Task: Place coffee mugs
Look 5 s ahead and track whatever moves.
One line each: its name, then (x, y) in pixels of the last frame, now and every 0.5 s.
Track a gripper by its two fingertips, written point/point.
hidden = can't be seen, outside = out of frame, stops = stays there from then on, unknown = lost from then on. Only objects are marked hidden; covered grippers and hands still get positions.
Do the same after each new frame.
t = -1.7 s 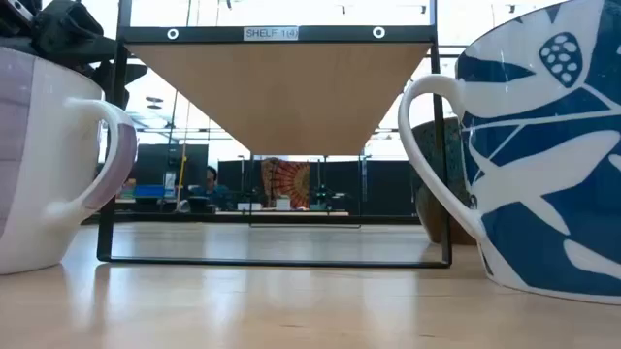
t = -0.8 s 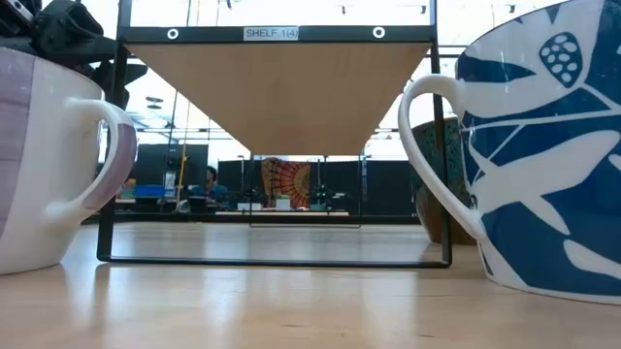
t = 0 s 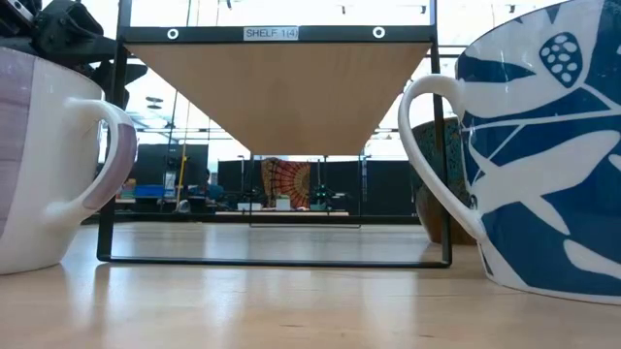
robot's left gripper: (144, 70)/(131, 53) (144, 70)/(131, 53) (144, 70)/(131, 53) (147, 40)/(134, 21) (151, 43)/(139, 24) (162, 62)/(158, 49) (162, 72)/(158, 61) (157, 63)/(148, 48) (158, 71)/(150, 57) (162, 64)/(157, 53) (162, 57)/(157, 48)
robot's right gripper: (462, 93)/(462, 99) (462, 93)/(462, 99) (462, 93)/(462, 99) (463, 81)/(464, 88) (469, 61)/(469, 69) (470, 37)/(468, 45) (435, 63)/(437, 68) (423, 68)/(425, 72) (450, 85)/(451, 89) (506, 94)/(510, 100) (523, 77)/(527, 85)

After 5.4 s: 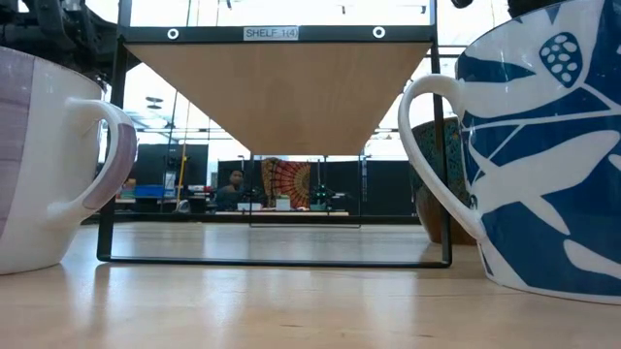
teal and brown mug: (458, 180) (458, 180) (458, 180) (458, 180) (458, 180) (455, 180) (452, 178) (449, 149) (447, 114) (425, 95) (389, 88)
robot's left gripper: (161, 46)/(157, 38) (162, 53)/(158, 46) (163, 59)/(160, 52) (163, 60)/(161, 53) (163, 60)/(161, 54) (163, 60)/(161, 54) (163, 60)/(160, 53) (163, 61)/(160, 54) (163, 62)/(160, 54) (163, 69)/(160, 60) (159, 73)/(153, 60)
robot's right gripper: (512, 62)/(526, 79) (518, 75)/(528, 88) (527, 84)/(540, 96) (515, 133)/(530, 136) (499, 160)/(513, 161) (516, 177)/(520, 177) (509, 172)/(512, 171) (498, 135)/(501, 135) (485, 111)/(486, 111) (437, 78)/(437, 80) (396, 81)/(396, 83)

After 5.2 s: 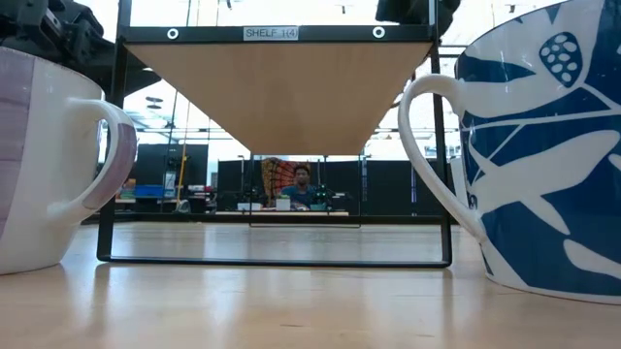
teal and brown mug: (375, 85) (367, 89) (359, 93) (353, 95) (351, 96) (350, 97) hidden hidden hidden hidden hidden
robot's left gripper: (159, 76)/(153, 63) (159, 73)/(153, 61) (160, 72)/(154, 60) (160, 73)/(154, 61) (160, 73)/(153, 61) (160, 76)/(154, 65) (160, 77)/(154, 66) (156, 93)/(149, 82) (142, 98)/(137, 85) (140, 67)/(133, 50) (62, 71)/(51, 49)
robot's right gripper: (381, 86)/(380, 88) (366, 104)/(366, 105) (367, 98)/(366, 99) (363, 108)/(363, 109) (362, 109)/(362, 109) (356, 89)/(356, 93) (365, 79)/(365, 84) (384, 57)/(386, 63) (389, 80)/(392, 85) (387, 77)/(388, 82) (383, 82)/(384, 86)

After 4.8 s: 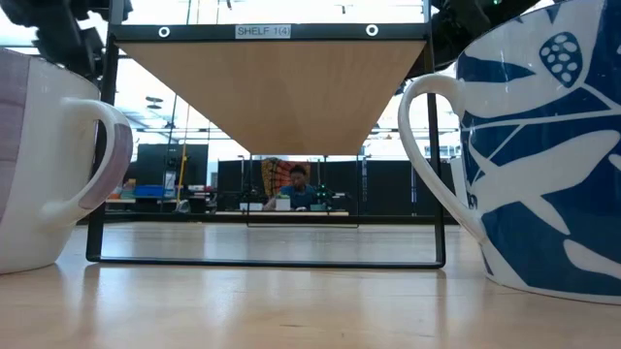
robot's left gripper: (89, 71)/(76, 48) (43, 49)/(26, 22) outside outside outside outside outside outside outside (6, 88)/outside (3, 82)/outside
robot's right gripper: (386, 79)/(386, 83) (384, 90)/(385, 93) (383, 87)/(383, 90) (381, 83)/(381, 86) (382, 81)/(380, 86) (380, 75)/(378, 81) (378, 71)/(376, 77) (378, 70)/(376, 78) (377, 68)/(375, 76) (376, 76)/(374, 84) (376, 76)/(373, 84)

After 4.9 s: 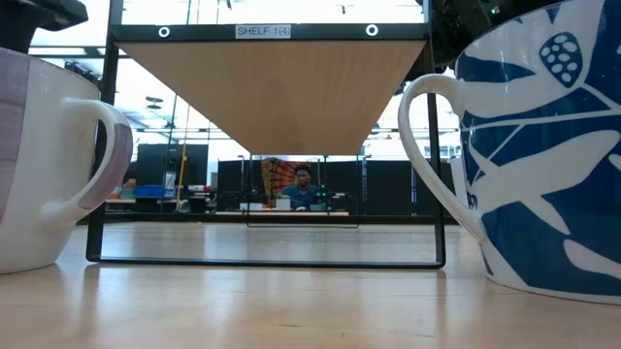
purple mug: hidden hidden hidden hidden hidden (47, 101) (102, 69) (163, 60) (215, 65) hidden hidden
robot's left gripper: (12, 84)/outside outside outside outside outside (12, 80)/(1, 79) (70, 49)/(62, 48) (133, 52)/(127, 53) (199, 60)/(194, 61) (219, 64)/(215, 64) (234, 79)/(229, 80)
robot's right gripper: (376, 76)/(373, 84) (375, 76)/(373, 84) (375, 74)/(373, 83) (375, 74)/(373, 83) (374, 73)/(372, 82) (374, 73)/(372, 82) (372, 61)/(370, 70) (384, 29)/(382, 41) stops

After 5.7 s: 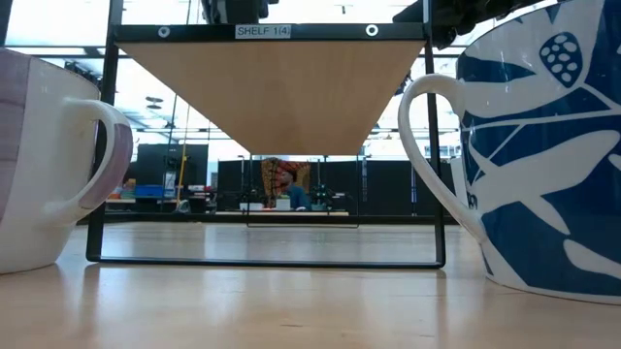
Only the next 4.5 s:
robot's left gripper: (242, 95)/(237, 96) (244, 97)/(237, 98) (258, 94)/(245, 96) (263, 87)/(250, 90) (264, 63)/(252, 67) (230, 38)/(225, 34) (141, 31)/(133, 19) outside outside outside

